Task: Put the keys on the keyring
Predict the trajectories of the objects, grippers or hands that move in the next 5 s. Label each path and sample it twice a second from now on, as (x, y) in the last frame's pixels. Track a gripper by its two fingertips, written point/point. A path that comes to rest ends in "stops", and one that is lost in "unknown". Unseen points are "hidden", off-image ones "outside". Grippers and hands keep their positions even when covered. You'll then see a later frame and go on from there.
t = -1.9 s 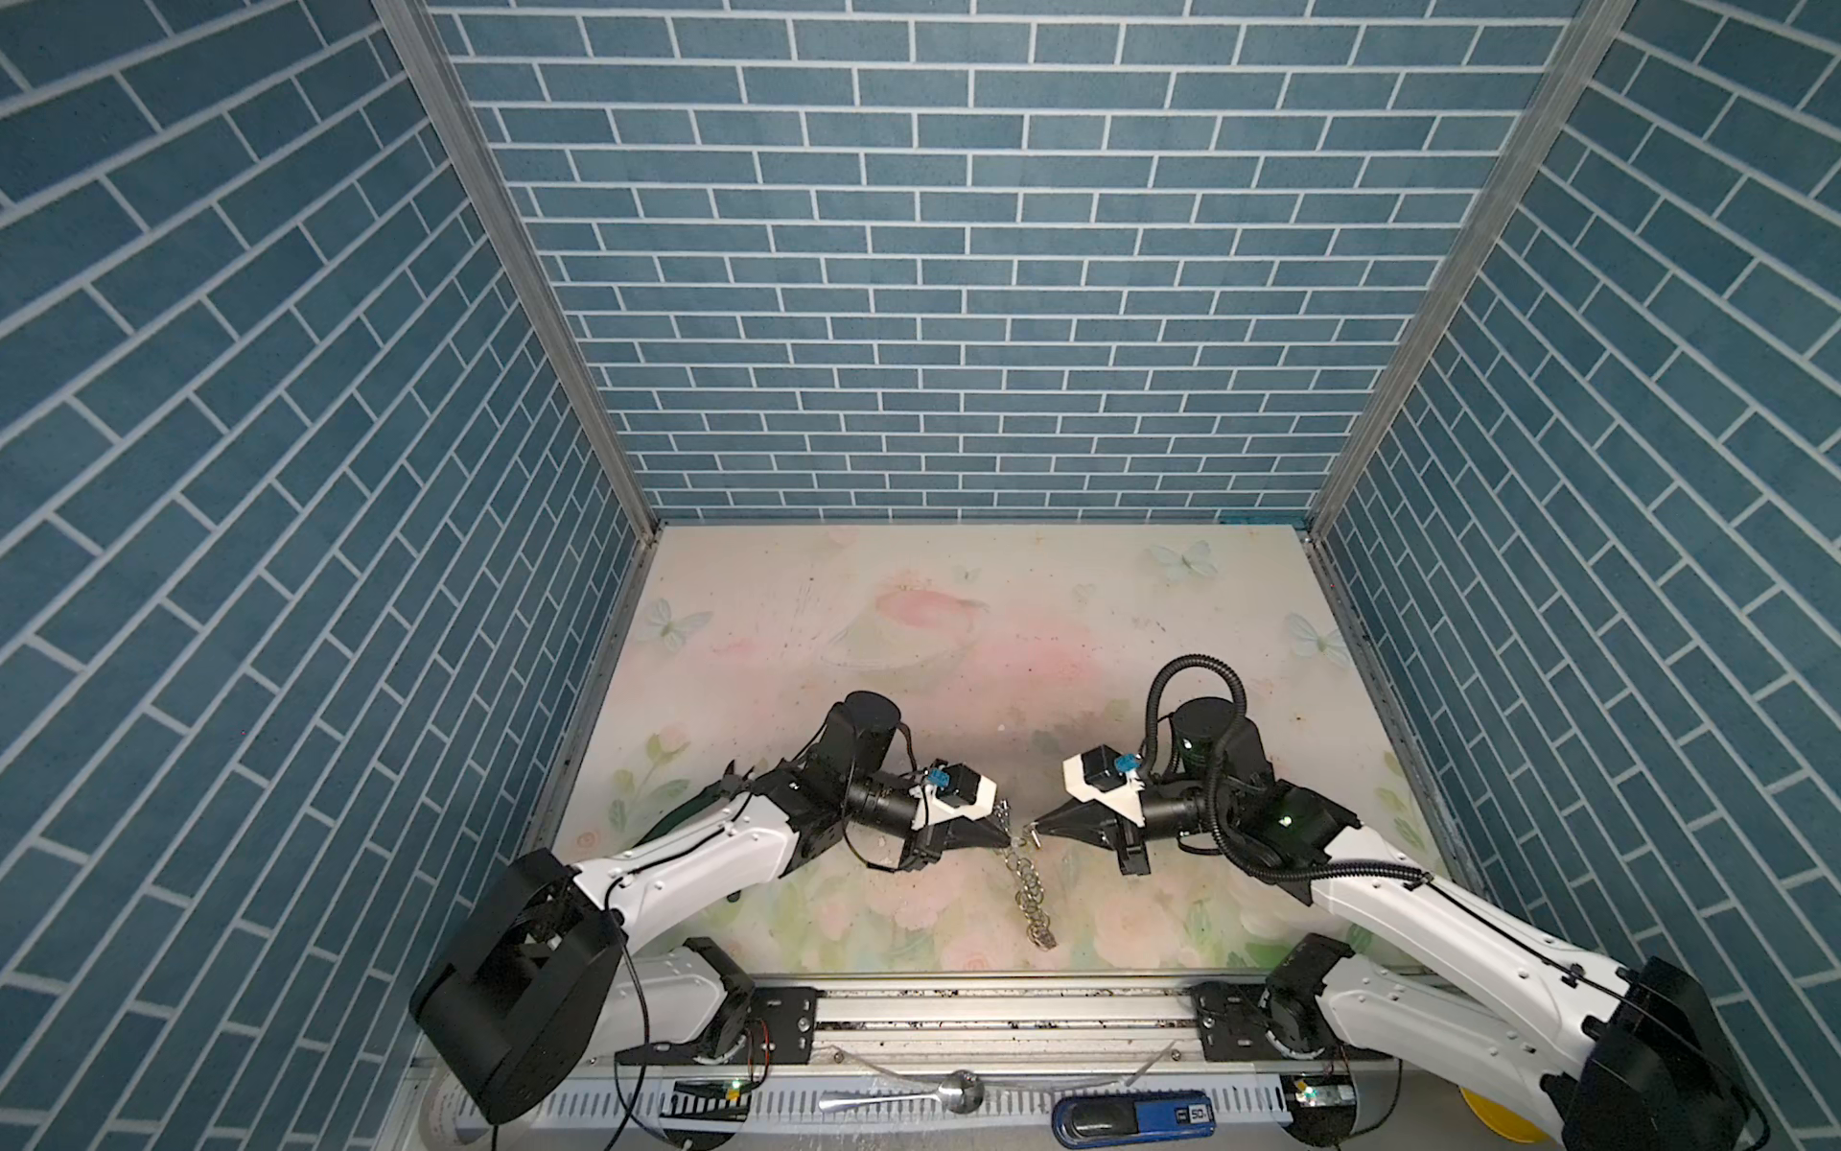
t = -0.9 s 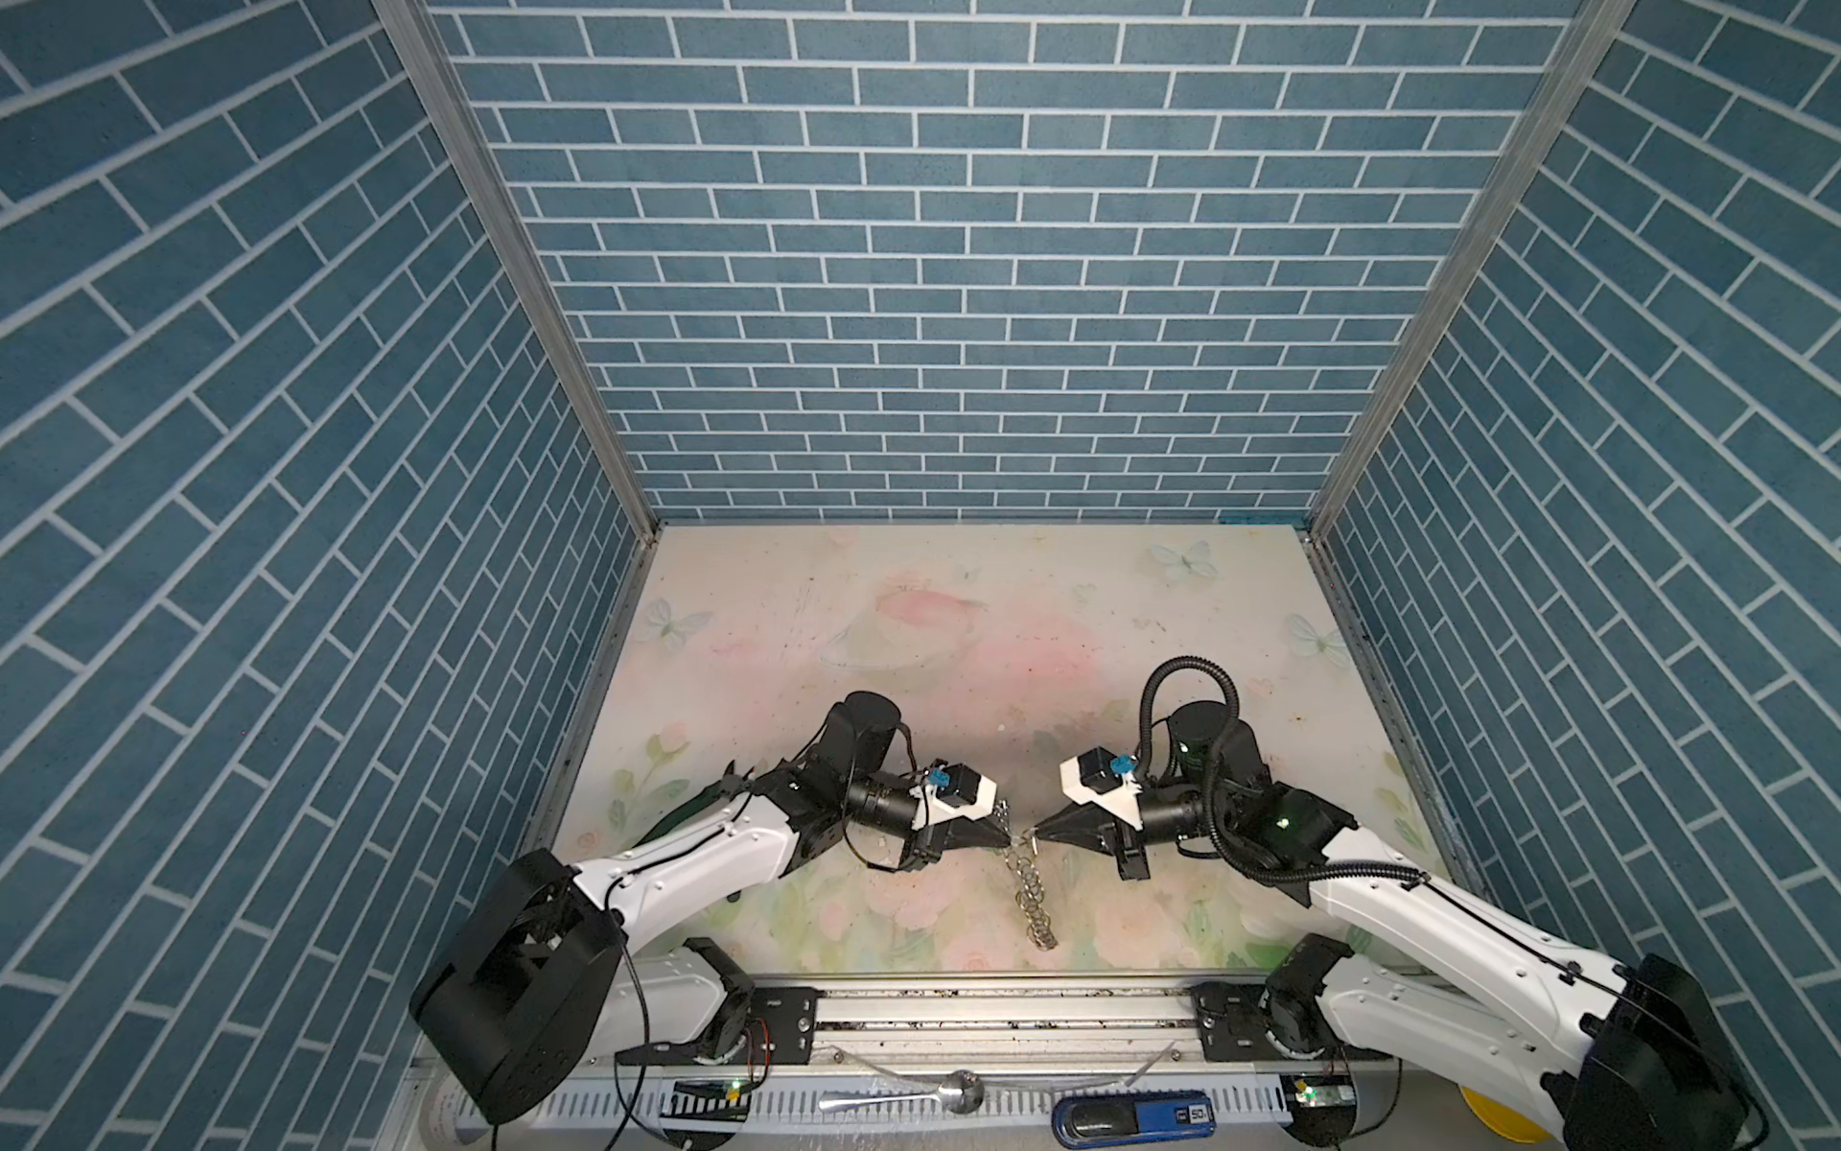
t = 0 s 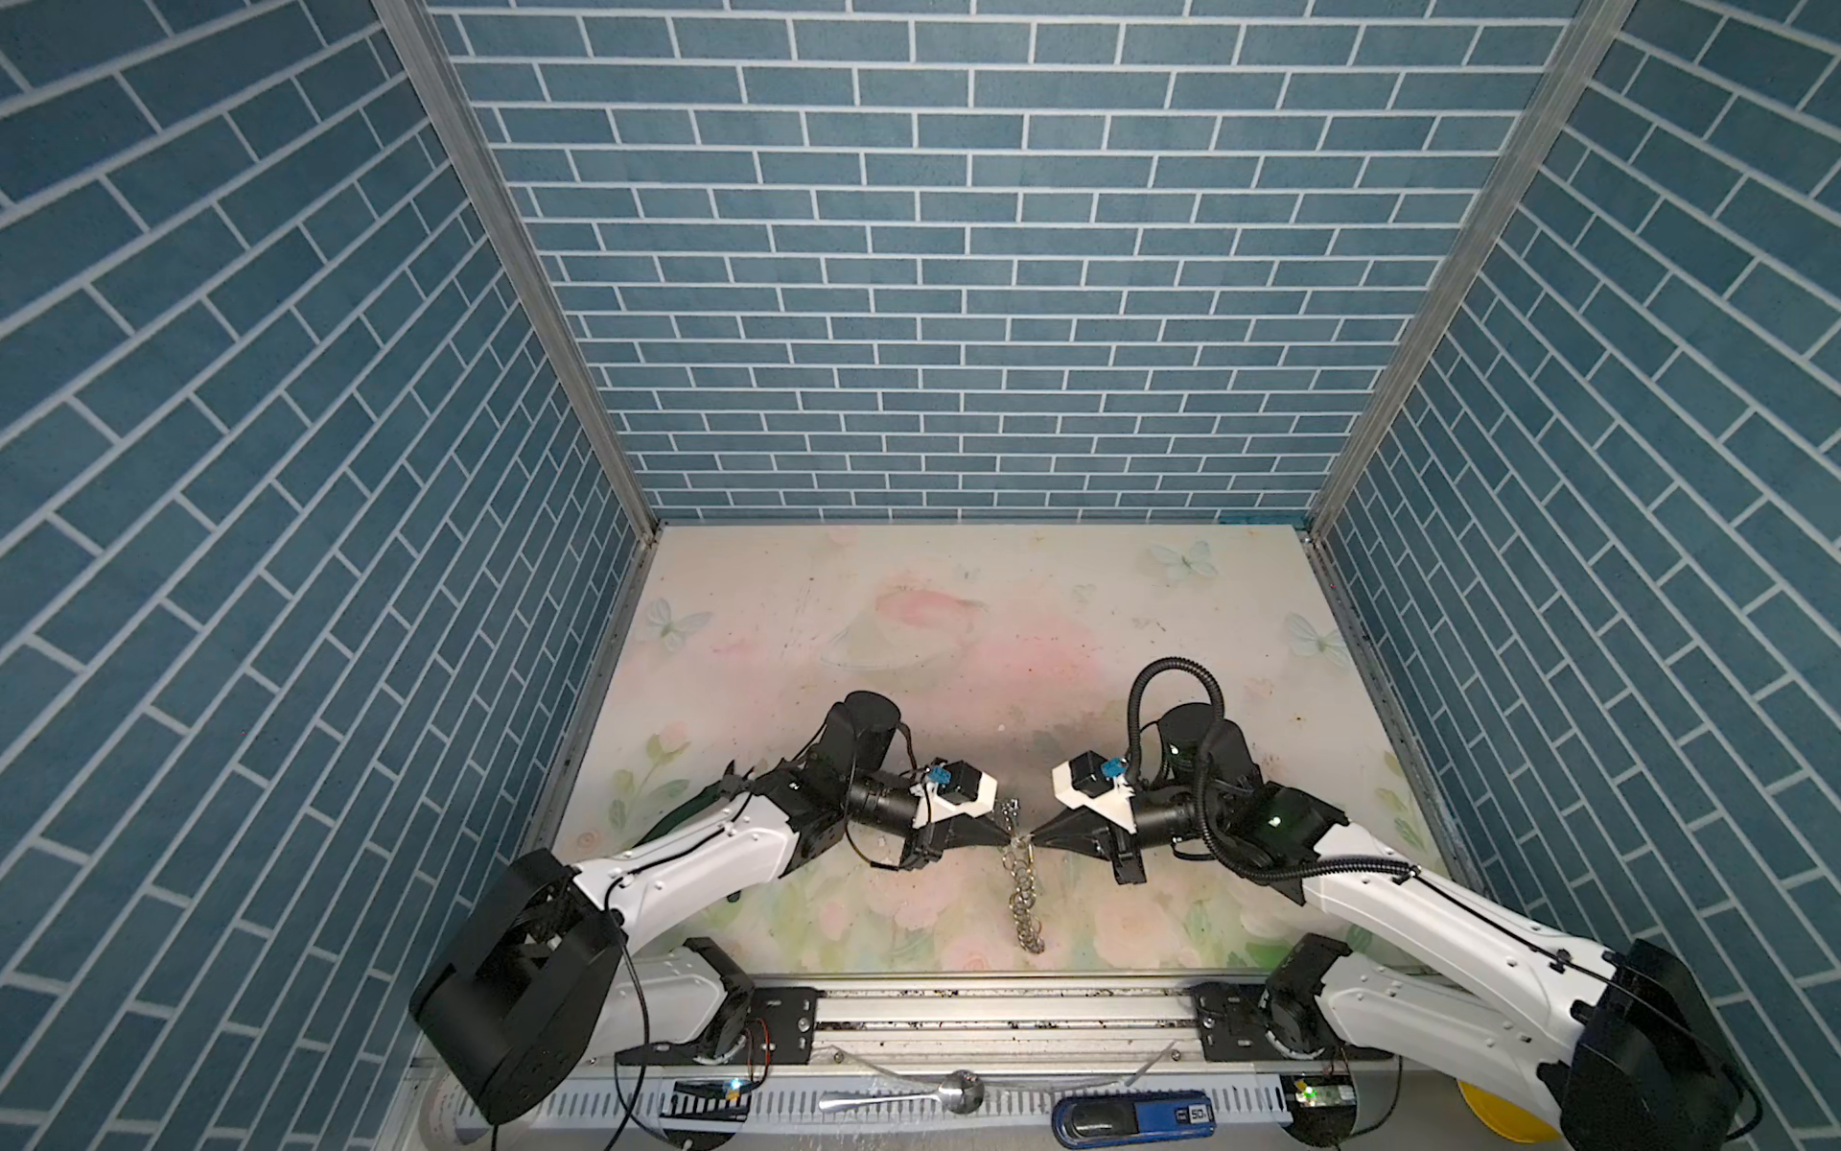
robot's left gripper: (1007, 840)/(1007, 840) (1007, 838)/(1007, 839) (1008, 836)/(1007, 836) (1007, 829)/(1007, 829) (1007, 822)/(1007, 823) (1004, 825)/(1004, 826) (1004, 826)/(1004, 827) (1004, 826)/(1004, 827) (1004, 828)/(1004, 829) (1001, 789)/(1004, 810) (1000, 798)/(1010, 822)
robot's right gripper: (1033, 841)/(1033, 840) (1026, 839)/(1026, 838) (1031, 841)/(1031, 841) (1029, 842)/(1029, 841) (1034, 878)/(1036, 817) (1029, 836)/(1031, 822) (1023, 829)/(1025, 811) (1020, 836)/(1021, 821) (1020, 828)/(1020, 827) (1030, 811)/(1030, 810) (1031, 818)/(1032, 817)

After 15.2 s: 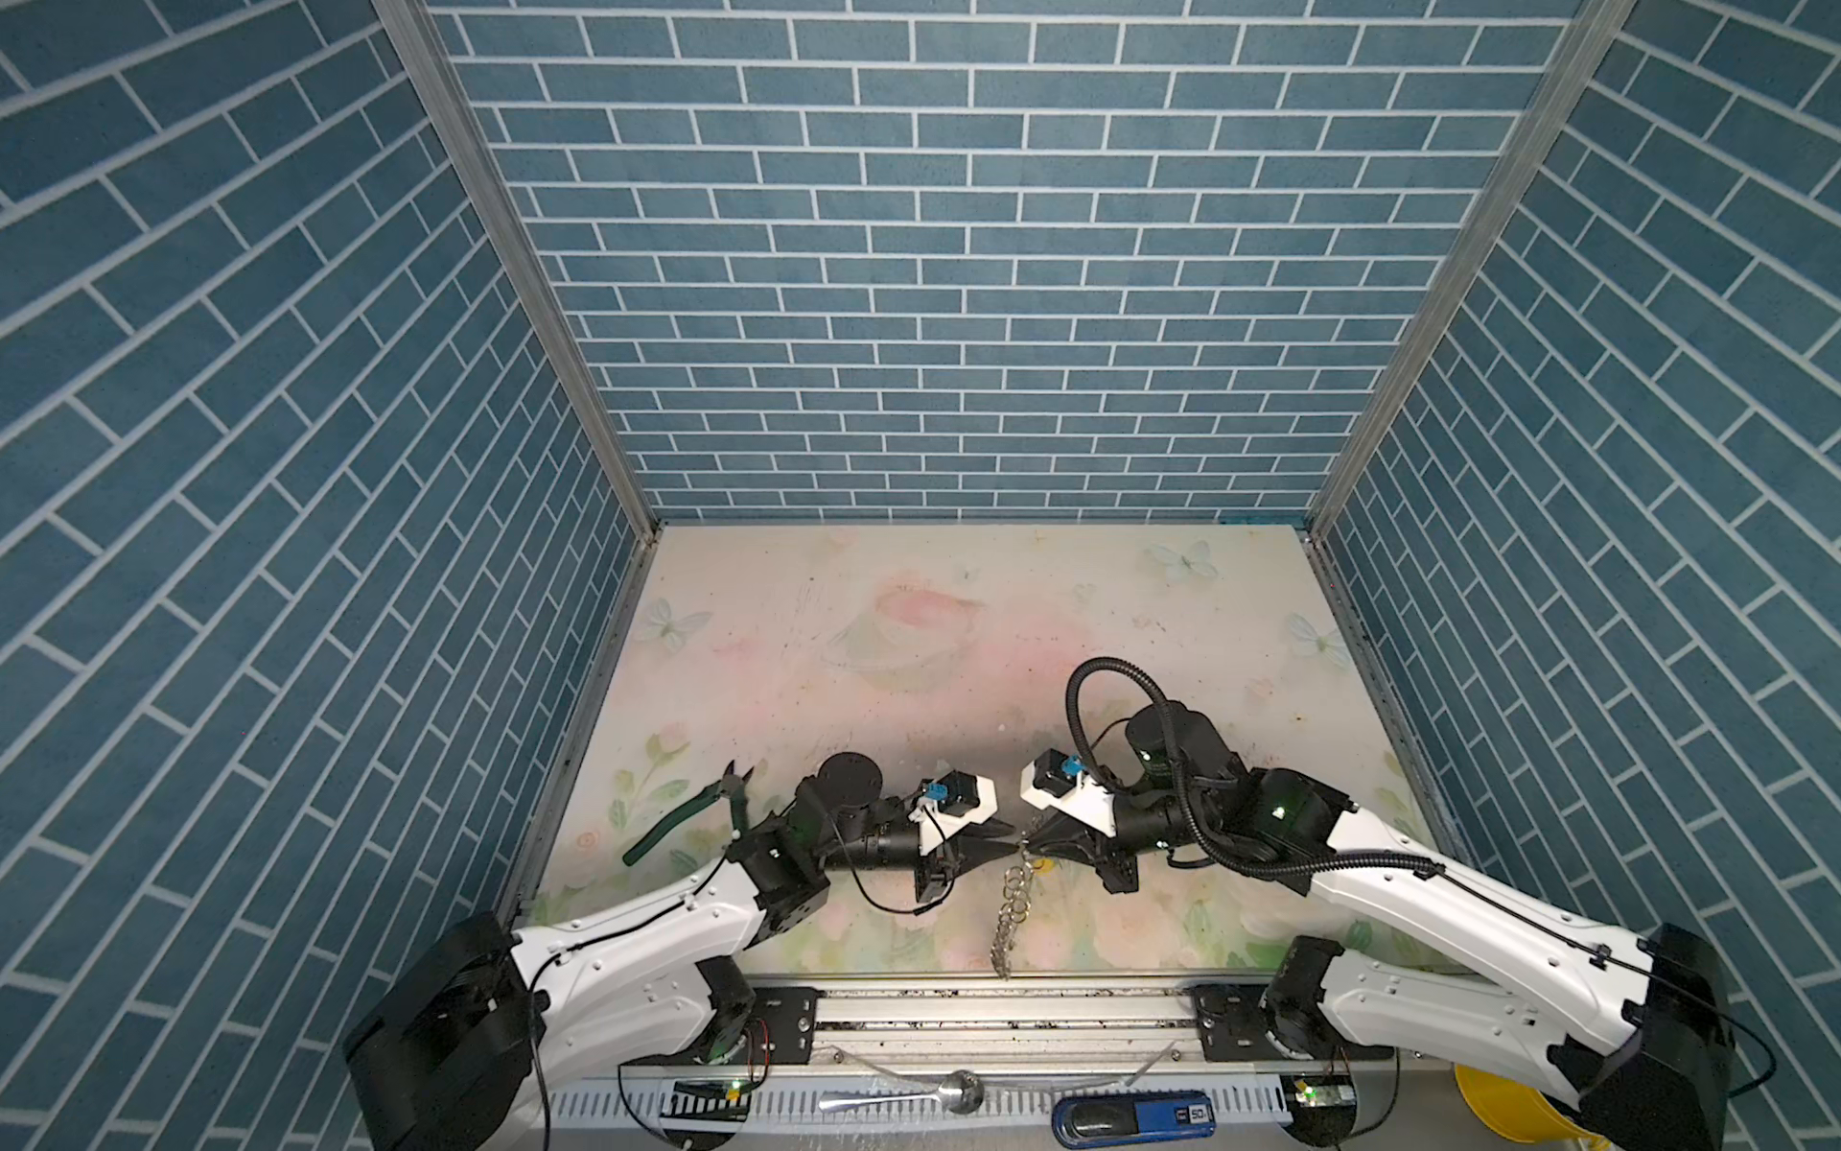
metal disc with keyrings: (1015, 889) (1010, 889) (1016, 876) (1017, 843) (1013, 832) (1013, 836) (1002, 843) (997, 849) (1005, 843) (1009, 845) (1008, 859)
yellow-capped key: (1047, 866) (1039, 872) (1032, 855) (1029, 818) (1027, 810) (1025, 815) (1017, 824) (1013, 822) (1020, 817) (1024, 824) (1022, 835)
robot's left gripper: (1015, 834)/(1017, 849) (1021, 850)/(1022, 857) (1018, 829)/(1018, 830) (1015, 800)/(1015, 801) (1017, 799)/(1018, 799) (1017, 799)/(1017, 799) (1007, 803)/(1007, 804) (1005, 799)/(1005, 800) (1002, 798)/(1002, 799) (1007, 801)/(1007, 802) (1017, 827)/(1017, 828)
robot's right gripper: (1029, 848)/(1029, 847) (1023, 851)/(1023, 851) (1036, 830)/(1039, 812) (1029, 831)/(1034, 809) (1026, 818)/(1031, 803) (1028, 816)/(1029, 814) (1017, 833)/(1017, 831) (1015, 827)/(1016, 825) (1013, 827)/(1013, 825) (1043, 822)/(1047, 807) (1028, 832)/(1030, 822)

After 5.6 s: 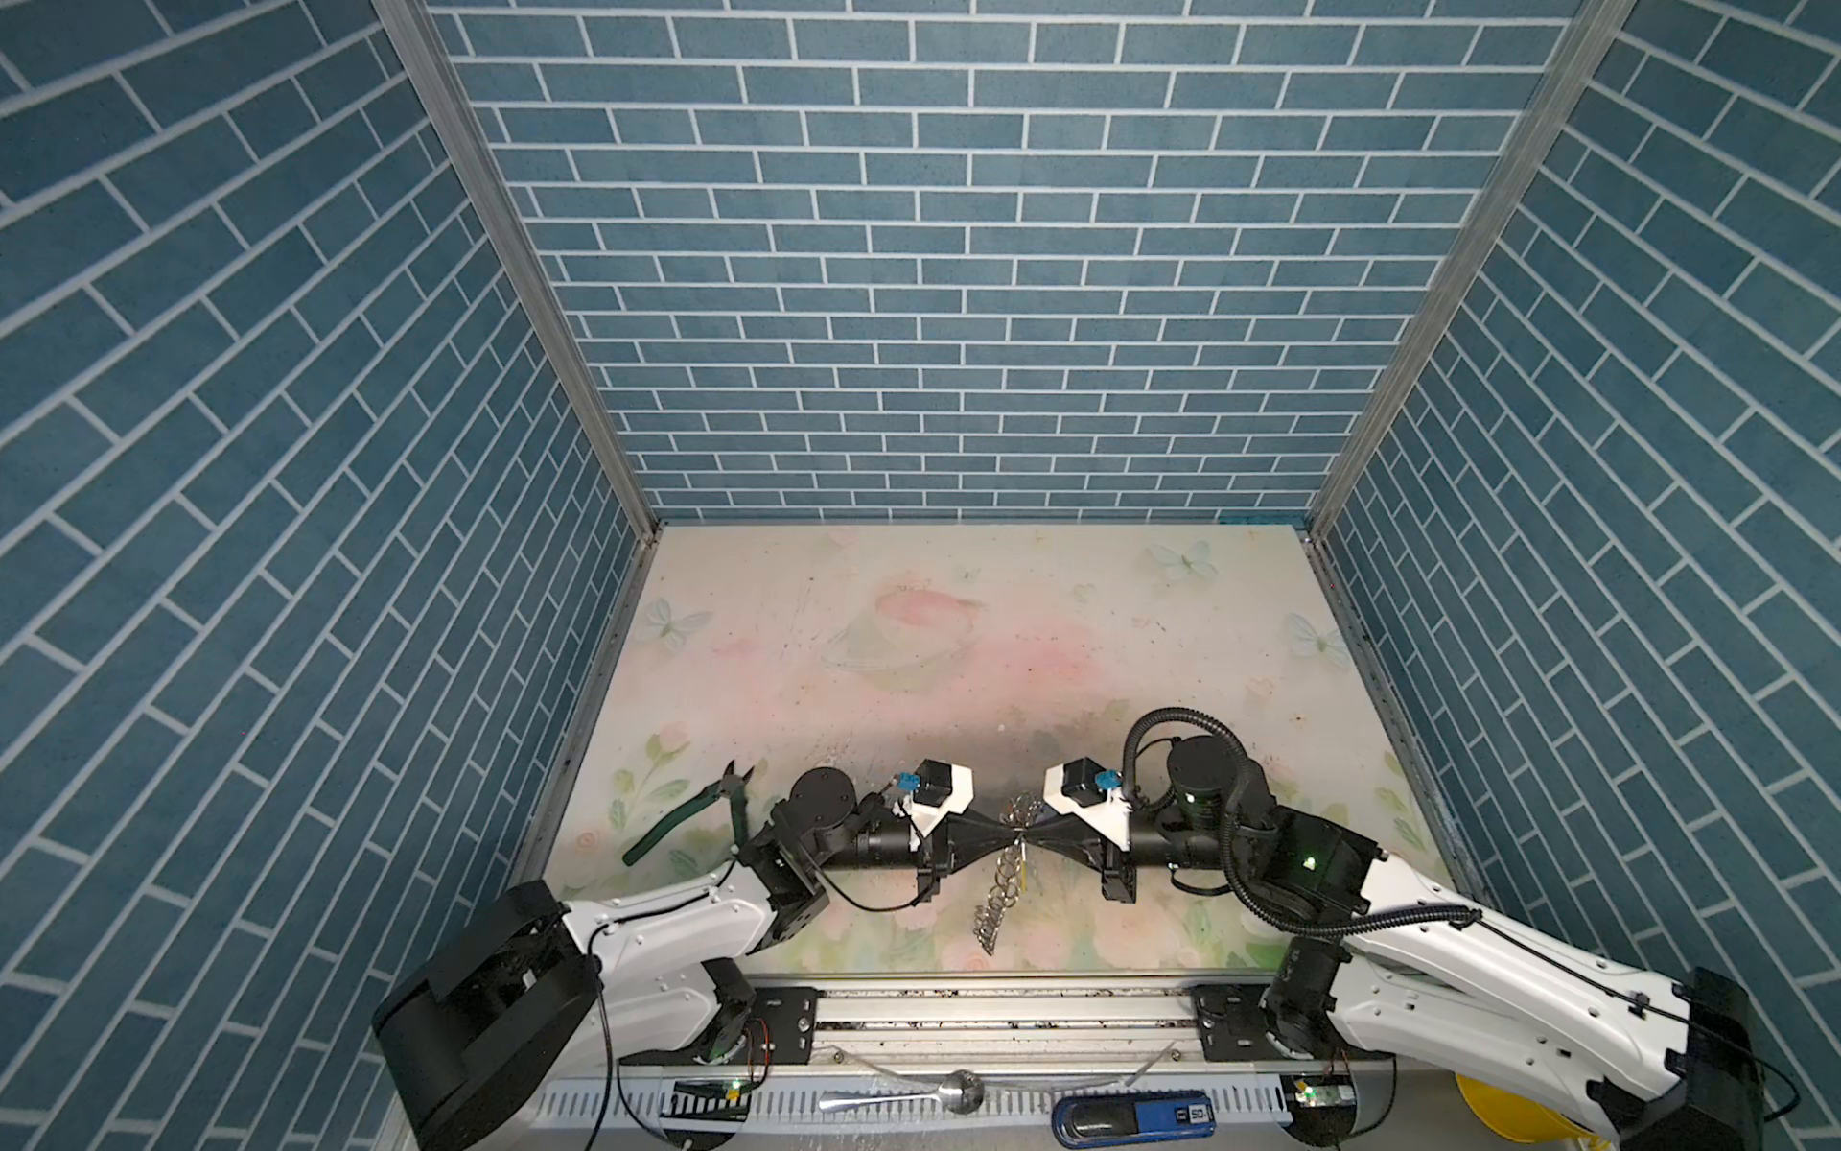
metal disc with keyrings: (1007, 875) (1013, 885) (1018, 896) (1024, 906) (1013, 878) (1010, 855) (1010, 849) (1004, 843) (994, 826) (983, 808) (976, 793)
yellow-capped key: (1021, 849) (1027, 856) (1033, 862) (1039, 869) (1033, 857) (1027, 834) (1027, 823) (1018, 837) (1005, 805) (992, 774) (981, 748)
robot's left gripper: (1019, 834)/(1019, 836) (1015, 823)/(1017, 839) (1020, 845)/(1021, 861) (1024, 853)/(1024, 861) (1023, 836)/(1023, 837) (1020, 807)/(1020, 808) (1023, 800)/(1024, 801) (1020, 796)/(1020, 797) (1017, 794)/(1018, 795) (978, 736)/(979, 736) (962, 731)/(962, 731)
robot's right gripper: (1026, 837)/(1026, 837) (1038, 854)/(1038, 853) (1039, 861)/(1039, 860) (1030, 865)/(1030, 864) (1037, 832)/(1040, 817) (1035, 841)/(1039, 824) (1026, 826)/(1026, 824) (1021, 831)/(1022, 829) (1041, 809)/(1043, 804) (1024, 800)/(1053, 769) (981, 798)/(1009, 776)

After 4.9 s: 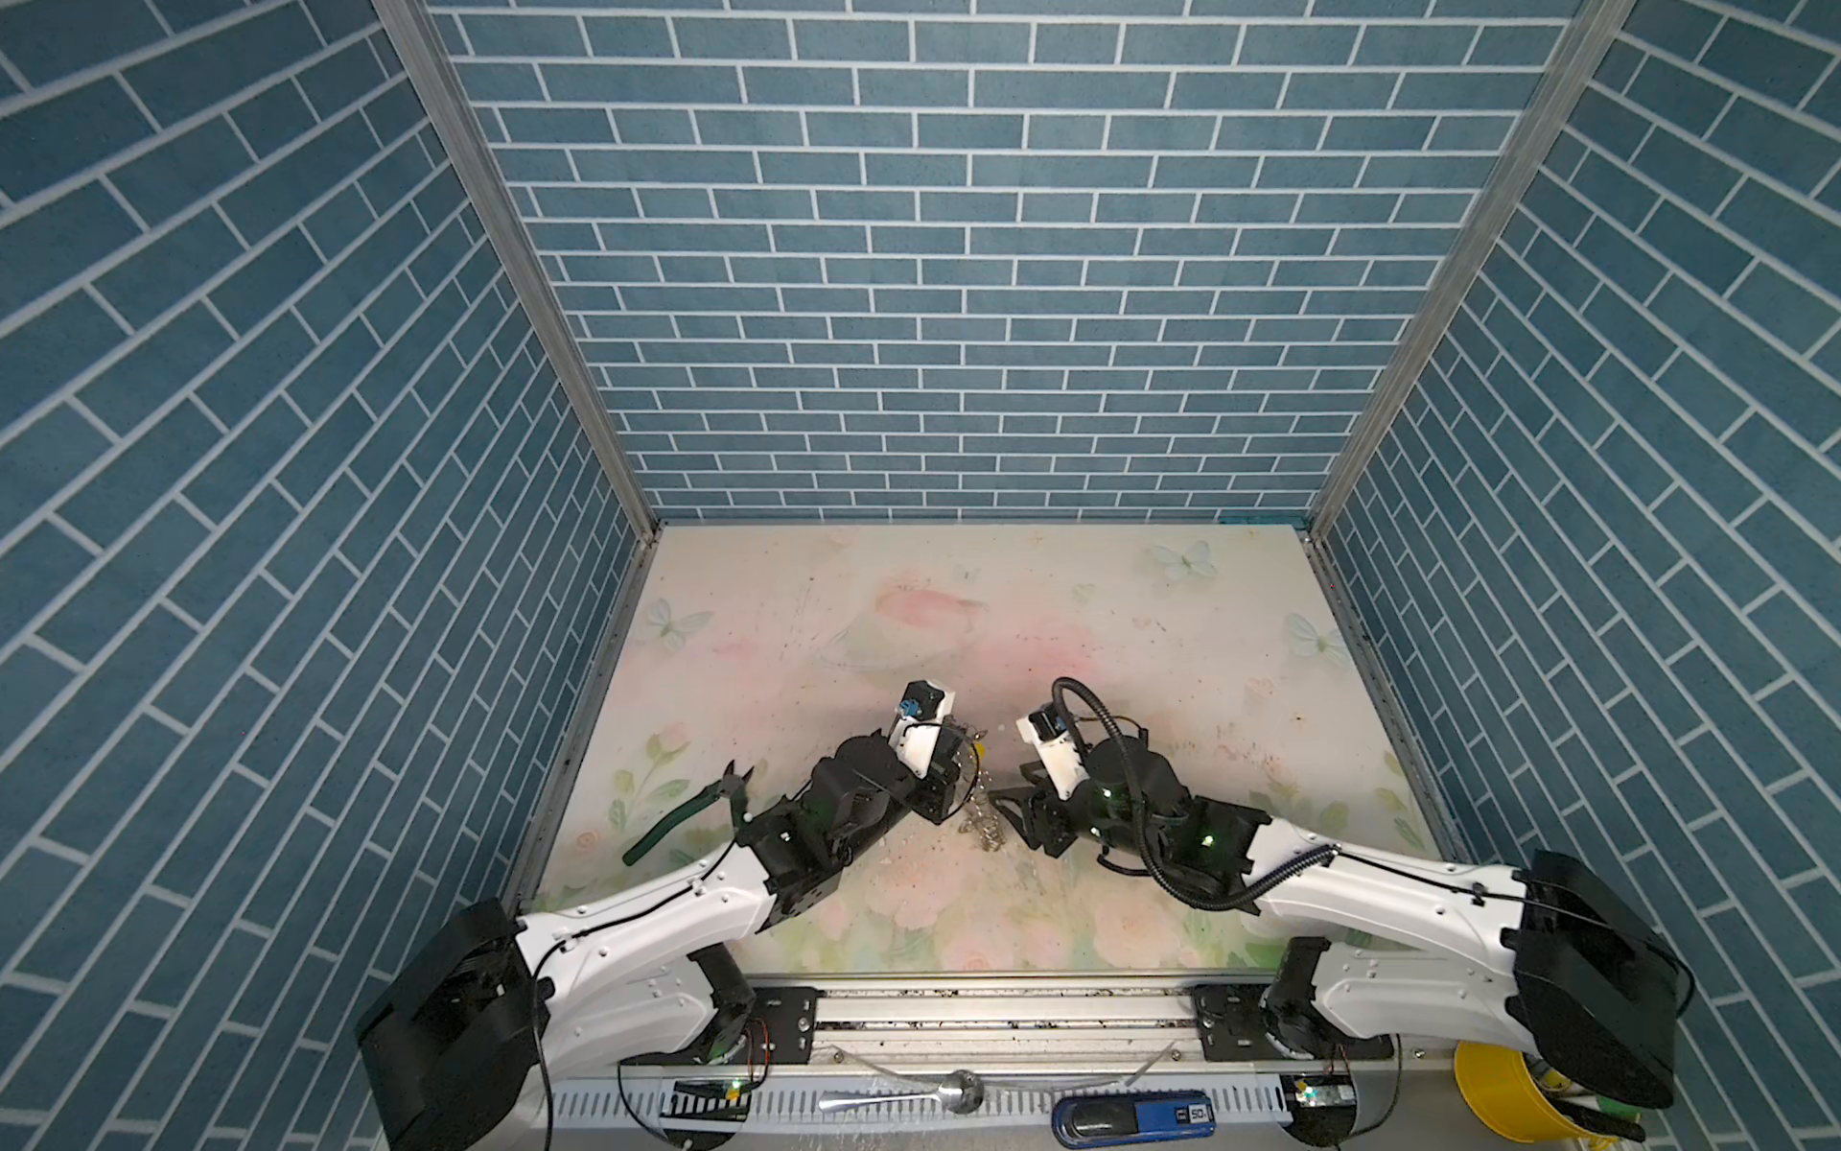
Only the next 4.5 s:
metal disc with keyrings: (975, 794) (977, 787) (982, 780) (986, 746) (997, 733) (999, 729) (1001, 730) (997, 728) (979, 726) (995, 691)
yellow-capped key: (981, 748) (981, 746) hidden hidden (992, 676) (990, 677) (1002, 684) (1039, 705) hidden hidden
green-capped key: hidden hidden hidden hidden (984, 691) (979, 694) (995, 701) (1050, 719) hidden hidden
red-capped key: hidden hidden hidden hidden (984, 676) (981, 677) (995, 684) (1039, 705) hidden (1027, 682)
robot's left gripper: (963, 732)/(963, 732) (963, 730)/(963, 731) (962, 725)/(966, 727) (914, 685)/(954, 702) (929, 723)/(962, 747) (954, 720)/(971, 740) (972, 725)/(973, 727) (958, 679)/(959, 679) (972, 717)/(972, 718) (986, 640)/(987, 641)
robot's right gripper: (990, 797)/(1019, 773) (980, 790)/(996, 778) (975, 785)/(981, 780) (1020, 746)/(1024, 744) (1021, 743)/(1023, 741) (1020, 746)/(1022, 743) (1028, 748)/(1029, 745) (1065, 750)/(1100, 734) (1122, 741)/(1166, 731) (1162, 740)/(1211, 734)

